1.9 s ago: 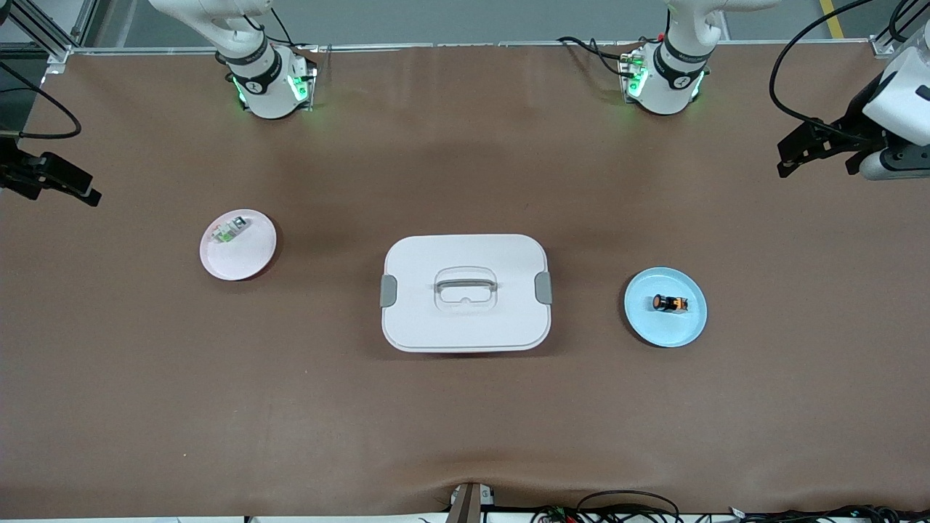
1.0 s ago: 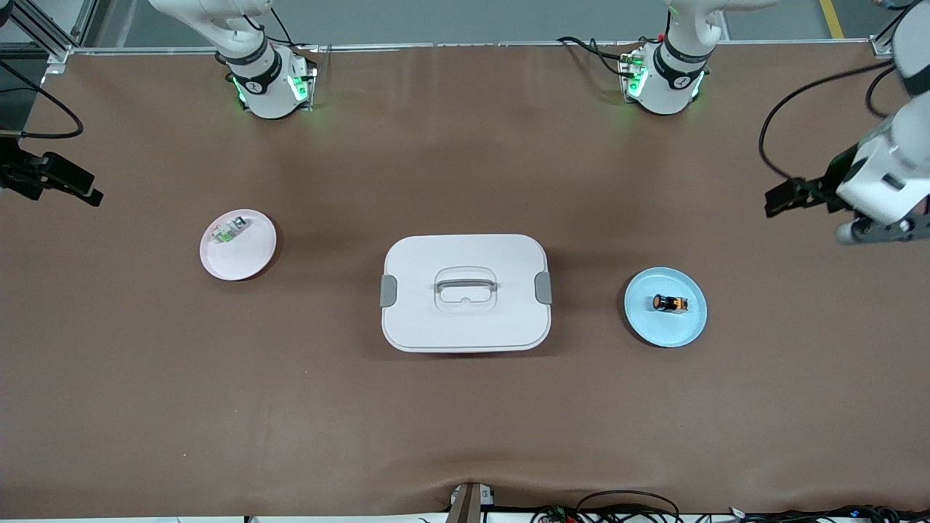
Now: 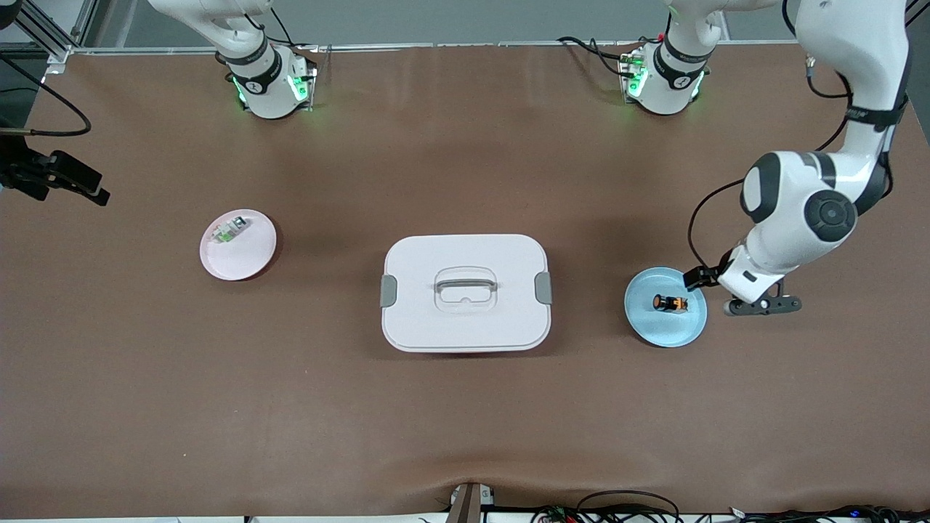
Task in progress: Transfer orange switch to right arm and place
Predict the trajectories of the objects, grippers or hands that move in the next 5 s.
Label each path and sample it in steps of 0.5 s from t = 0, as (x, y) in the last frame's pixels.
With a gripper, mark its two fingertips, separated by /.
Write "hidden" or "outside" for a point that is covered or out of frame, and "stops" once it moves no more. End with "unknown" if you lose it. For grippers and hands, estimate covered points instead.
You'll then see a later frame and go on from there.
orange and black switch: (670, 304) (670, 304) (670, 304) (670, 304) (670, 304) (661, 302) (623, 295) (576, 289) (506, 261) (467, 231) (439, 216)
robot's left gripper: (691, 288)/(732, 286) (667, 300)/(706, 299) (659, 302)/(697, 301) (655, 303)/(693, 304) (651, 306)/(685, 307) (655, 311)/(684, 312) (629, 306)/(659, 300) (567, 297)/(593, 280) (490, 277)/(506, 247) (455, 255)/(457, 218) (432, 243)/(429, 206)
robot's right gripper: (48, 195)/(105, 200) (48, 195)/(105, 200) (48, 196)/(105, 201) (46, 197)/(103, 203) (47, 197)/(103, 203) (47, 196)/(103, 203) (42, 193)/(97, 201) (43, 187)/(97, 195) (106, 189)/(149, 188) (229, 199)/(270, 185) (331, 208)/(367, 191)

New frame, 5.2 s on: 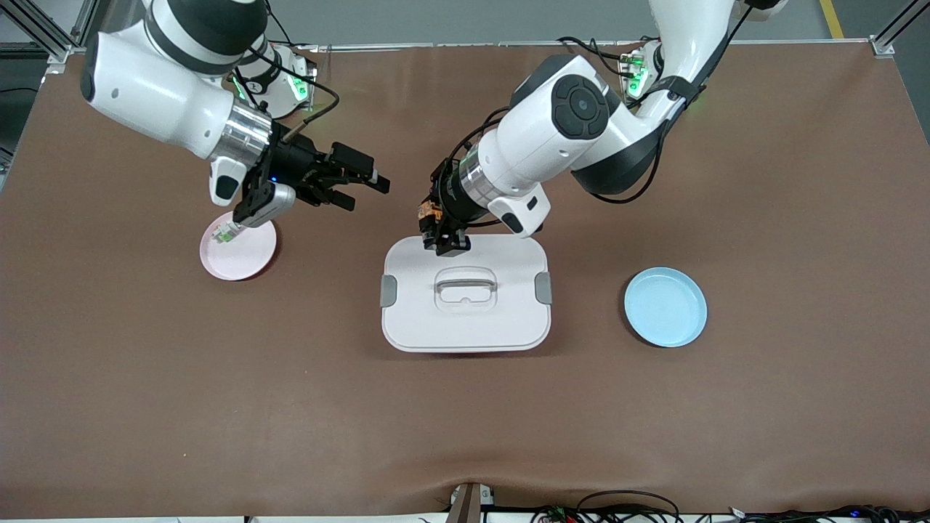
orange and black switch: (430, 215) (427, 215) (420, 212) (417, 211) (417, 211) (417, 215) (396, 232) (300, 250) (219, 259) (217, 257) (223, 252)
robot's left gripper: (428, 245)/(425, 208) (425, 243)/(422, 206) (418, 237)/(417, 200) (416, 235)/(415, 198) (416, 235)/(415, 198) (421, 245)/(419, 195) (482, 270)/(486, 219) (611, 284)/(636, 240) (753, 293)/(798, 264) (840, 273)/(899, 255) (819, 240)/(882, 225)
robot's right gripper: (355, 205)/(388, 189) (369, 222)/(401, 210) (399, 231)/(432, 219) (408, 233)/(435, 223) (420, 230)/(436, 224) (422, 231)/(437, 226) (395, 240)/(412, 229) (297, 260)/(311, 243) (219, 270)/(227, 251) (217, 267)/(223, 249) (228, 254)/(232, 238)

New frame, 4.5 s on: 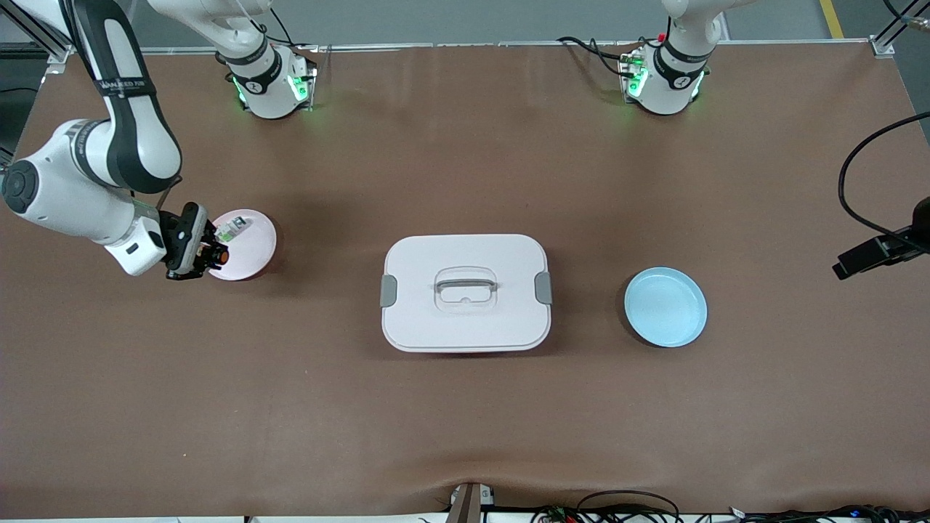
orange and black switch: (217, 257) (223, 252) (229, 247) (243, 245) (251, 246) stops
robot's left gripper: (840, 273)/(898, 256) (820, 240)/(883, 225) (804, 201)/(865, 187) (794, 202)/(856, 190) (789, 201)/(851, 190) (788, 201)/(850, 190) (790, 202)/(851, 190) (790, 202)/(851, 190) (790, 201)/(851, 190) (782, 193)/(845, 189) (777, 181)/(840, 179)
robot's right gripper: (217, 267)/(222, 249) (228, 255)/(232, 238) (233, 254)/(237, 239) (246, 253)/(249, 238) (260, 255)/(264, 240) (256, 266)/(265, 237) (253, 272)/(262, 238) (224, 273)/(230, 234) (176, 255)/(189, 214) (145, 244)/(179, 215) (95, 219)/(143, 205)

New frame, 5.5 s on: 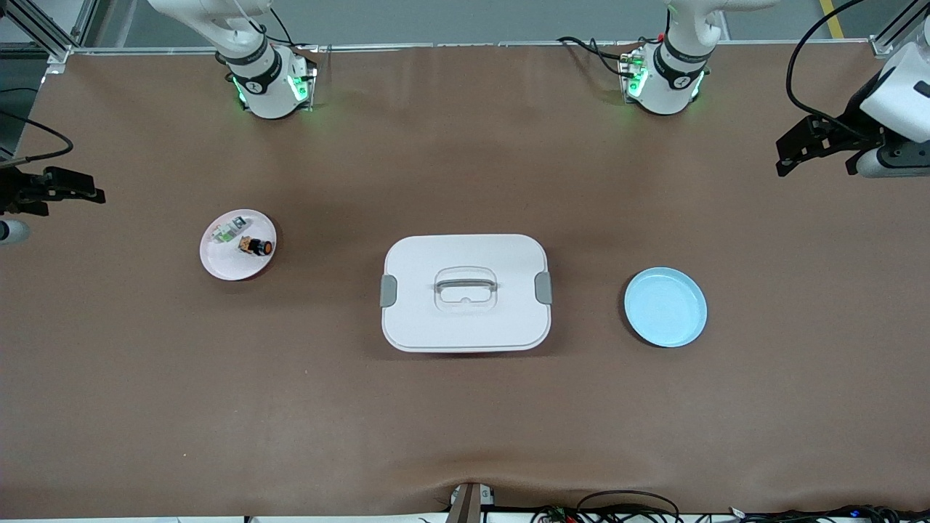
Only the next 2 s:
robot's right gripper: (48, 210)/(101, 198) (32, 209)/(90, 201) (23, 202)/(82, 200) (27, 199)/(85, 196) (27, 193)/(86, 191)

